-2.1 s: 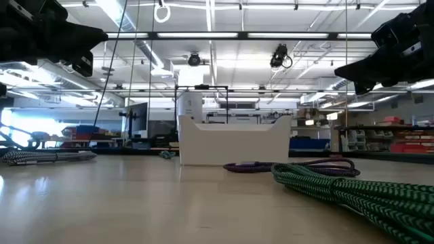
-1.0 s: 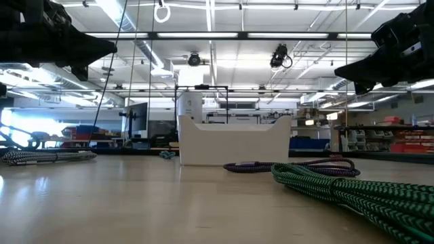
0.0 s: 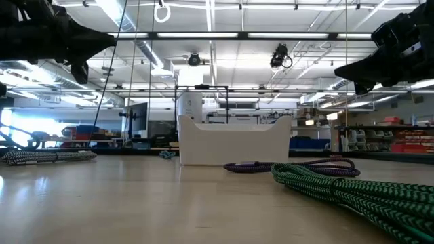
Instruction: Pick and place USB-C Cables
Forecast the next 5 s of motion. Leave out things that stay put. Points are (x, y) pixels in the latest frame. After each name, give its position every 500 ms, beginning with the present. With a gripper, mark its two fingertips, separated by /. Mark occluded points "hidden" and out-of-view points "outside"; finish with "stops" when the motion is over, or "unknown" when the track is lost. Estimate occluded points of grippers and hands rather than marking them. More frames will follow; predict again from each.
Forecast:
purple braided cable: (292, 167) (292, 167) (292, 167) (292, 167) (292, 167) (292, 167) (292, 139) (276, 115) (233, 107) (229, 139) hidden
robot's left gripper: (115, 41)/(114, 38) (110, 32)/(109, 31) (108, 31)/(108, 30) (109, 31)/(108, 30) (109, 34)/(108, 32) stops
robot's right gripper: (336, 73)/(336, 73) (336, 72)/(336, 72) outside outside (372, 59)/(356, 79) (324, 155)/(311, 159) (325, 187)/(319, 184) (292, 73)/(291, 74) (244, 101)/(244, 101) (237, 134)/(237, 135) (242, 85)/(242, 86)

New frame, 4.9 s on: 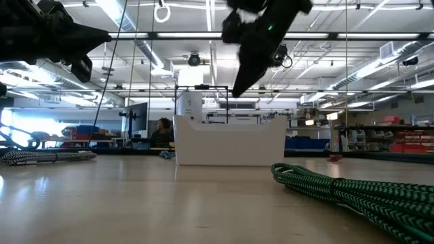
teal braided cable: hidden hidden hidden hidden hidden (403, 139) (289, 55) (219, 101) hidden hidden hidden
robot's right gripper: (235, 94)/(236, 95) (325, 51)/(321, 58) outside outside outside outside (269, 31)/(269, 32) (224, 120)/(224, 120) (231, 141)/(231, 139) (263, 62)/(262, 64) outside

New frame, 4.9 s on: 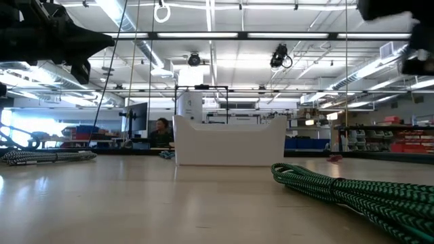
red braided cable: hidden hidden hidden hidden (276, 34) (218, 107) hidden hidden hidden hidden hidden
robot's right gripper: outside outside outside outside (265, 33)/(265, 34) (211, 107)/(211, 107) (229, 143)/(228, 142) (215, 94)/(217, 92) (258, 22)/(259, 25) (325, 95)/(335, 95) (322, 147)/(342, 147)

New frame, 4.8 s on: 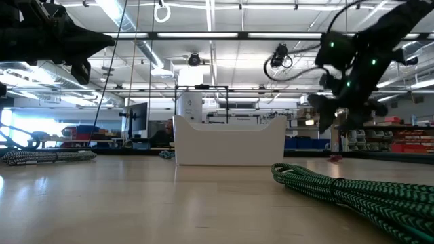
red braided cable: (334, 158) (330, 158) (310, 135) (247, 64) hidden hidden hidden hidden hidden hidden hidden
robot's left gripper: (113, 41)/(112, 40) (113, 41)/(112, 39) (113, 42)/(112, 39) (113, 42)/(113, 40) (114, 43)/(114, 42) (114, 43)/(114, 42) (114, 43)/(114, 41) (115, 38)/(115, 36) (124, 56)/(124, 56) (115, 98)/(118, 96) (86, 142)/(104, 141)
robot's right gripper: (320, 132)/(340, 133) (323, 161)/(336, 160) (307, 144)/(309, 144) (246, 54)/(247, 54) (214, 113)/(214, 113) (229, 143)/(229, 143) (215, 103)/(217, 103) (184, 48)/(186, 50) (191, 54)/(194, 56) (193, 60)/(196, 63) (194, 63)/(196, 66)

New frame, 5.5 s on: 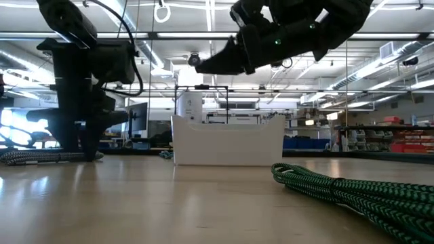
black and white braided cable: (51, 157) (98, 112) (157, 80) (235, 70) hidden hidden hidden hidden hidden hidden hidden
robot's left gripper: (72, 162)/(87, 164) (105, 143)/(106, 143) (204, 7)/(205, 6) (256, 60)/(256, 59) (237, 114)/(238, 113) (211, 93)/(213, 89) (112, 28)/(118, 20) outside outside outside (10, 132)/(12, 131)
robot's right gripper: (196, 68)/(197, 69) (236, 62)/(236, 60) (277, 38)/(277, 40) (289, 53)/(290, 56) (286, 51)/(287, 55) (286, 49)/(287, 54) (285, 40)/(283, 48) (265, 37)/(265, 45) (261, 45)/(261, 53) (261, 43)/(261, 52) (269, 33)/(266, 43)

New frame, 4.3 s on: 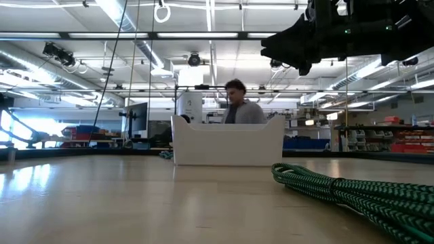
green braided cable: (366, 199) (366, 199) (366, 199) (366, 199) (366, 199) (366, 199) (366, 199) (366, 199) (366, 199) (357, 199) (156, 144)
robot's left gripper: outside outside (196, 51)/(197, 50) (233, 86)/(233, 85) (229, 138)/(229, 138) (217, 131)/(216, 130) (202, 56)/(206, 56) (250, 17)/outside (242, 159)/(291, 136) (235, 190)/(265, 181) (231, 140)/(232, 140)
robot's right gripper: (261, 43)/(261, 52) (261, 47)/(261, 55) (294, 4)/(287, 16) (325, 18)/(316, 30) (319, 28)/(312, 39) (310, 26)/(305, 36) (319, 44)/(312, 54) (358, 1)/(340, 19) (393, 34)/(369, 45) (398, 52)/(374, 61) (398, 53)/(374, 62)

